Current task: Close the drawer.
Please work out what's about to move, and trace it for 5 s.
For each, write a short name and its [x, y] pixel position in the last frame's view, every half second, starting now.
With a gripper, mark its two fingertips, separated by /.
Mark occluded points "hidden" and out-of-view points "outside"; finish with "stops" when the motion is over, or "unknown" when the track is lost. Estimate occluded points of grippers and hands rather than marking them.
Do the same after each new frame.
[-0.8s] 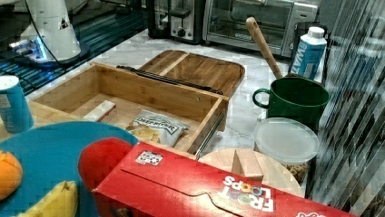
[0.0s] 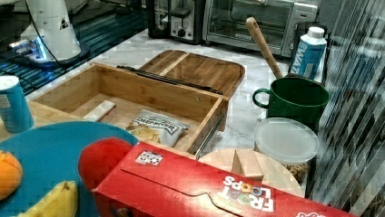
wooden drawer with black handle: [136, 113] [136, 113] [136, 113] [136, 113] [136, 113] [135, 114] [131, 117] [119, 129] [105, 142] [92, 155] [84, 163]
black robot gripper: outside outside [194, 34]/[197, 33] [191, 45]/[194, 44] [186, 62]/[189, 61] [177, 76]/[179, 75] [168, 86]/[171, 85] [159, 94]/[162, 92] [149, 104]/[152, 103] [140, 114]/[143, 112] [134, 122]/[138, 120]

